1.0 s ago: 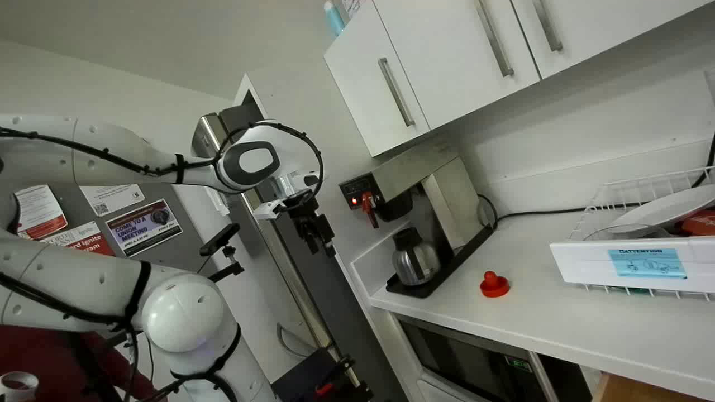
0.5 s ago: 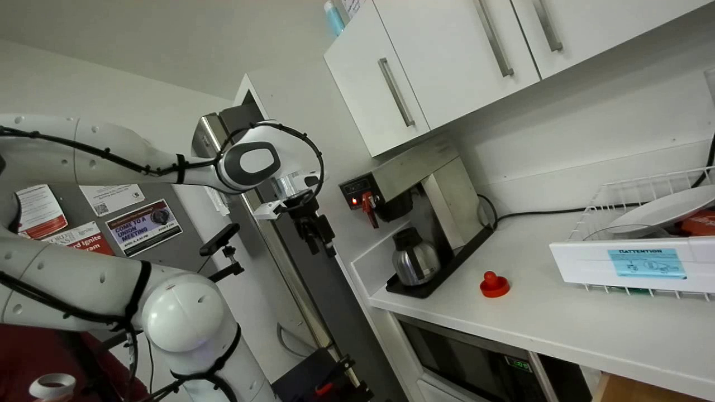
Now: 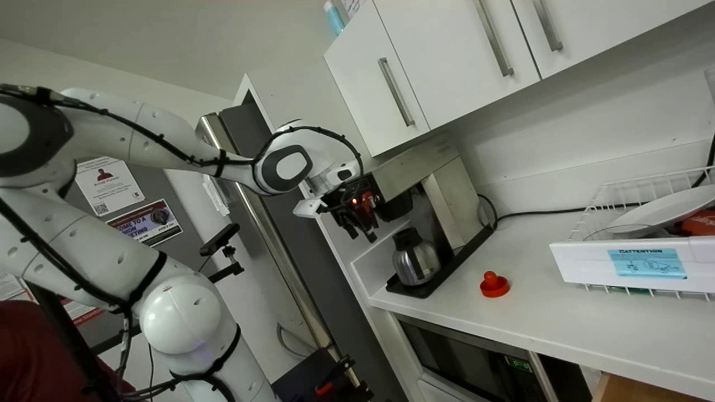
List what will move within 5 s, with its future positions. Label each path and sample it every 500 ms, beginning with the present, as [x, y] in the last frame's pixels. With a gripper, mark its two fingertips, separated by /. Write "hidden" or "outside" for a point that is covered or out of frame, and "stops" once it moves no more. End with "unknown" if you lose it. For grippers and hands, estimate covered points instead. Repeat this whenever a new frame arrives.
red round lid with knob: [494, 285] [494, 285] [494, 285] [494, 285] [494, 285] [494, 285] [494, 285] [495, 285] [499, 283] [508, 277] [522, 280]
gripper: [374, 240]/[357, 237] [409, 243]/[390, 241] [417, 238]/[399, 235] [449, 251]/[430, 247] [473, 265]/[453, 261] [488, 272]/[468, 267] [497, 276]/[477, 271] [501, 282]/[485, 278] [497, 282]/[490, 280] [509, 272]/[503, 269] [522, 273]/[517, 268]

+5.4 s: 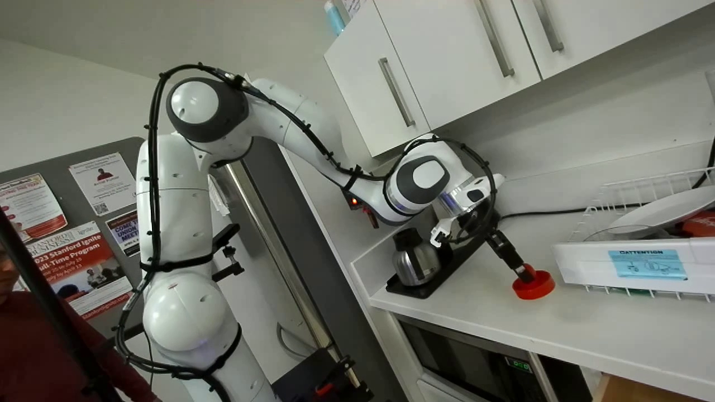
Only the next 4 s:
red round lid with knob: [533, 283] [616, 339] [687, 400] hidden hidden hidden hidden hidden hidden
gripper: [529, 279]/[524, 274] [611, 335]/[607, 323] outside/[675, 401] outside outside outside outside outside outside

